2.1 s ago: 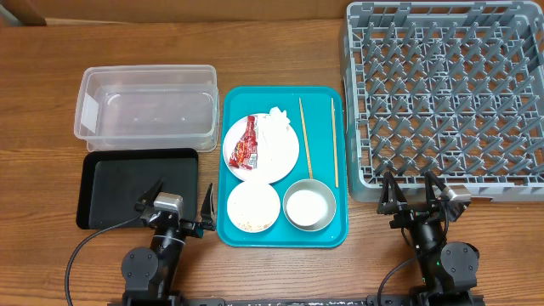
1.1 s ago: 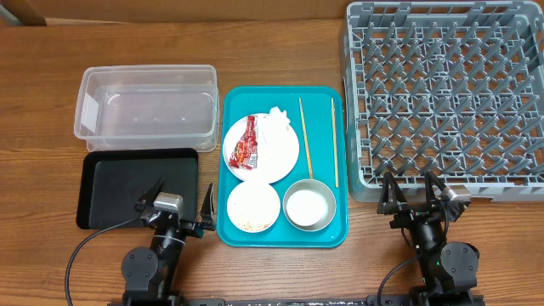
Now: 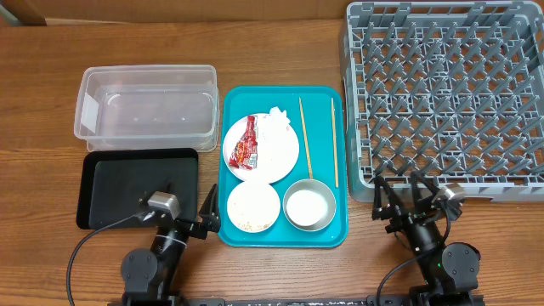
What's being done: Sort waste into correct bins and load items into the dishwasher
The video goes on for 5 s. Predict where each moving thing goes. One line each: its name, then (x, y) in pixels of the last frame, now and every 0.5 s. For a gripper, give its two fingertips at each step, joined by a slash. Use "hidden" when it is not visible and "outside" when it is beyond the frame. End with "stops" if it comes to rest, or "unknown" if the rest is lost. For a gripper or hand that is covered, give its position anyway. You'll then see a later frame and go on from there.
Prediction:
white cup: (306, 207) (306, 207) (306, 207) (307, 207) (308, 205) (309, 203) (308, 204) (302, 180) (298, 154) (302, 161) (338, 158)
robot's left gripper: (175, 177)/(215, 186) (173, 174)/(215, 189) (207, 163)/(240, 166) (265, 191)/(304, 200) (283, 188)/(297, 191) (283, 193)/(298, 196) (292, 195)/(292, 195) (279, 173)/(279, 173) (281, 155)/(281, 155) stops
robot's right gripper: (377, 177)/(410, 172) (378, 184)/(413, 172) (367, 148)/(405, 147) (361, 150)/(398, 149) (360, 158)/(397, 159) (356, 160)/(393, 164) (365, 169)/(402, 168) (365, 171)/(402, 168) (347, 182)/(369, 163) (304, 182)/(318, 165) (301, 177)/(313, 163)

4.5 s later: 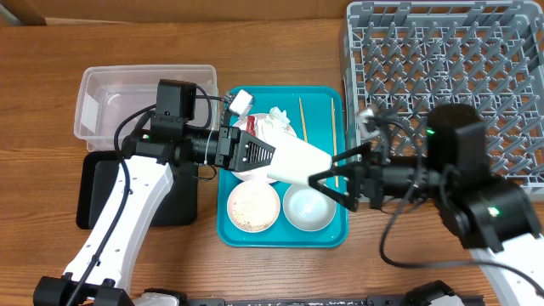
white cup: (299, 161) (335, 158) (371, 156) (390, 160) (385, 170) stops
pink bowl: (253, 207) (253, 207) (253, 207) (253, 207) (253, 207) (253, 207) (248, 211) (226, 203) (196, 184) (187, 177) (184, 172)
white rice: (252, 210) (252, 210) (252, 210) (252, 210) (252, 210) hidden (244, 218) (220, 212) (181, 203) (171, 200) (168, 200)
robot's left gripper: (283, 157)/(283, 157) (283, 157)/(283, 156) (269, 159)/(284, 155) (274, 170)/(290, 168) (261, 193)/(281, 193) (270, 216)/(287, 223) (272, 224)/(272, 224) (249, 191)/(249, 191) (196, 169)/(196, 169) (172, 157)/(172, 157) (172, 157)/(172, 157)
robot's right gripper: (307, 182)/(321, 165) (301, 178)/(312, 164) (365, 158)/(388, 158) (381, 169)/(411, 181) (374, 145)/(413, 161) (378, 135)/(418, 148) (378, 137)/(418, 150) stops

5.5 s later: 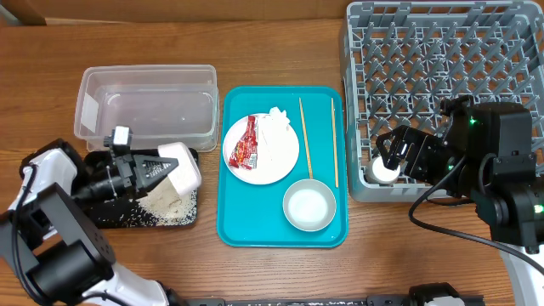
pink bowl: (180, 167) (206, 187) (227, 201) (246, 210) stops
crumpled white napkin: (275, 130) (275, 130) (275, 130) (275, 130) (269, 123) (263, 115) (222, 114) (193, 116) (182, 114) (174, 113) (174, 113)
red wrapper: (245, 146) (245, 146) (245, 146) (245, 146) (245, 146) (245, 146) (245, 146) (244, 147) (244, 147) (229, 141) (161, 112)
robot's left gripper: (179, 161)/(179, 161) (210, 178)/(210, 177) (261, 208)/(261, 208) (256, 207)/(275, 207) (255, 135)/(285, 135) (280, 156)/(282, 156) (211, 109)/(211, 109) (202, 120)/(218, 116) (243, 138)/(267, 141) (245, 144)/(245, 144) (158, 99)/(182, 94)
robot's right gripper: (378, 141)/(419, 155) (378, 141)/(419, 155) (378, 147)/(419, 161) (377, 148)/(419, 161) (376, 149)/(418, 162) stops

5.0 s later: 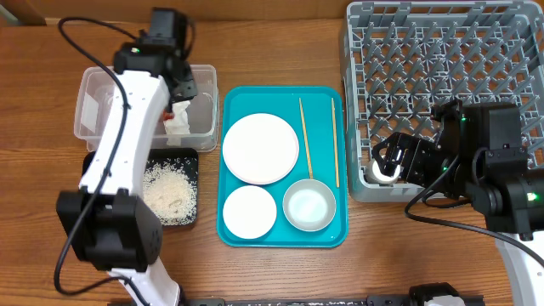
red wrapper: (162, 111) (151, 114) (143, 116) stops
robot's left gripper: (160, 97)/(181, 92) (178, 113)/(201, 110) (198, 148)/(225, 149) (221, 173)/(244, 173) (220, 180)/(267, 178) (240, 110)/(285, 126) (171, 145)/(221, 166) (175, 170)/(222, 190) (189, 176)/(231, 197) stops
robot's right gripper: (374, 152)/(415, 164) (374, 153)/(416, 166) (374, 151)/(415, 163) (374, 151)/(415, 163) (374, 151)/(415, 163) (374, 151)/(415, 163) (374, 151)/(415, 163) (373, 151)/(415, 164) (374, 151)/(415, 164) (373, 151)/(415, 164) (351, 150)/(385, 156)

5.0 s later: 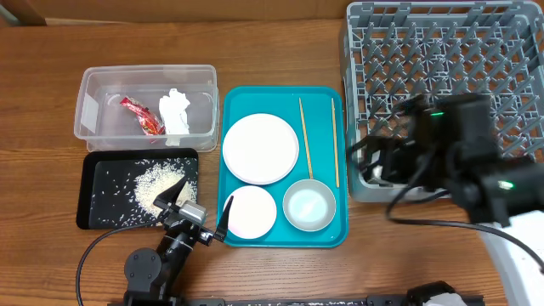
pink bowl: (250, 212) (250, 211) (253, 208) (256, 209) (254, 210) (251, 206) (266, 165) (387, 85) (497, 83) (477, 94) (441, 92)
robot's right gripper: (344, 157)/(378, 160) (259, 211)/(285, 201) (254, 207)/(269, 201) (252, 203)/(270, 195) (259, 195)/(274, 183) (269, 195)/(270, 194) (283, 148)/(283, 148) (435, 102)/(435, 102) (515, 109)/(515, 109) (486, 106)/(486, 106) (443, 106)/(443, 106)

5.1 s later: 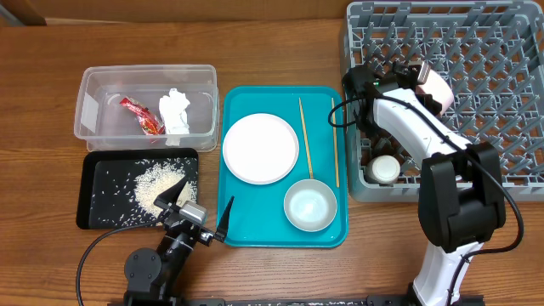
pink bowl: (434, 92) (434, 104) (423, 108) (412, 112) stops
grey bowl: (309, 205) (309, 205) (309, 205) (309, 205) (307, 201) hidden hidden hidden hidden (509, 95) (498, 94)
robot's right gripper: (441, 110)/(441, 110) (436, 125)/(446, 126) (374, 120)/(401, 124) (304, 185)/(329, 179) (328, 192)/(329, 192) (354, 151)/(354, 151) (515, 99)/(515, 99) outside (529, 111)/(529, 111) (522, 109)/(522, 109) (507, 105)/(508, 105)

